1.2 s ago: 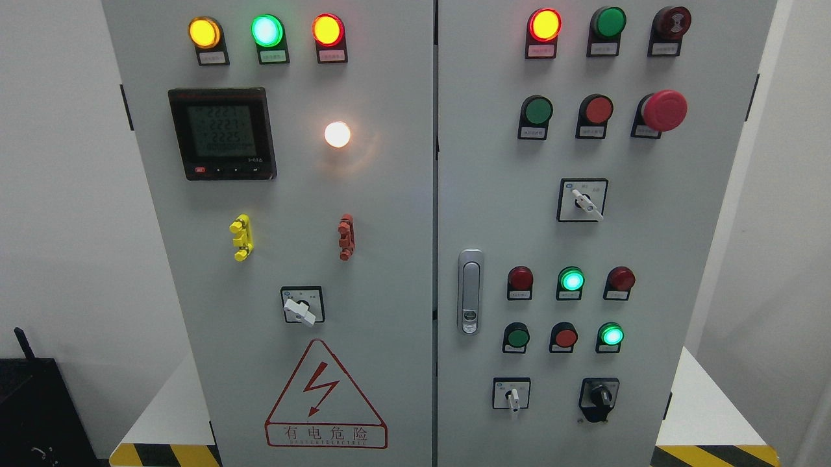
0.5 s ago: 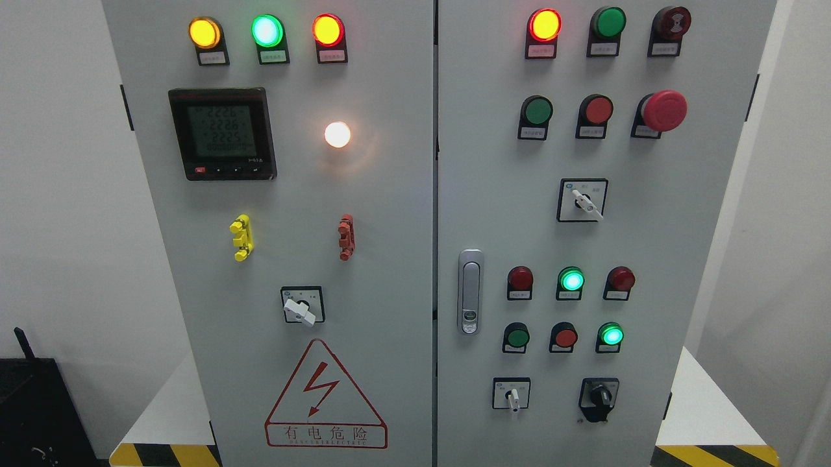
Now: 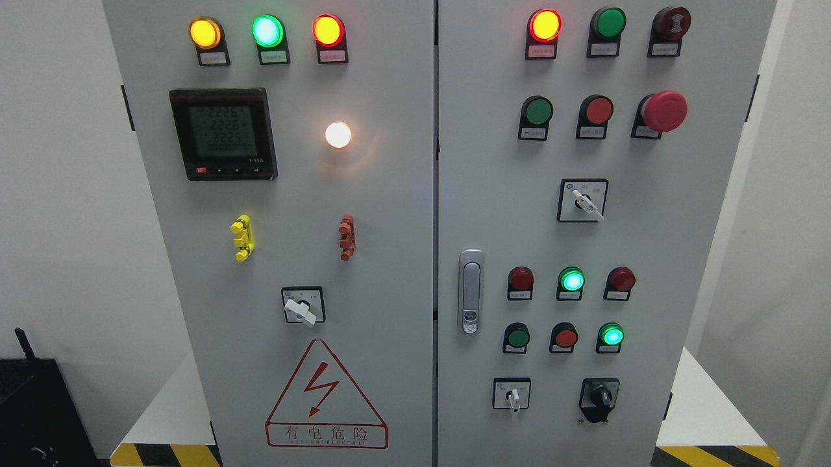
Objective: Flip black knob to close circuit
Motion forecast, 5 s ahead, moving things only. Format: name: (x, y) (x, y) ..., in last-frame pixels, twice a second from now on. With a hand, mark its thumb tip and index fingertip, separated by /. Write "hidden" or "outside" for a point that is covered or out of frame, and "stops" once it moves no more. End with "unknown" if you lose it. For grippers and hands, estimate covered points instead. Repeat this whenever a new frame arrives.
right robot hand: outside outside outside outside outside outside outside (582, 432)/(636, 453) (594, 422)/(646, 446) (596, 419)/(650, 442) (595, 417)/(649, 440)

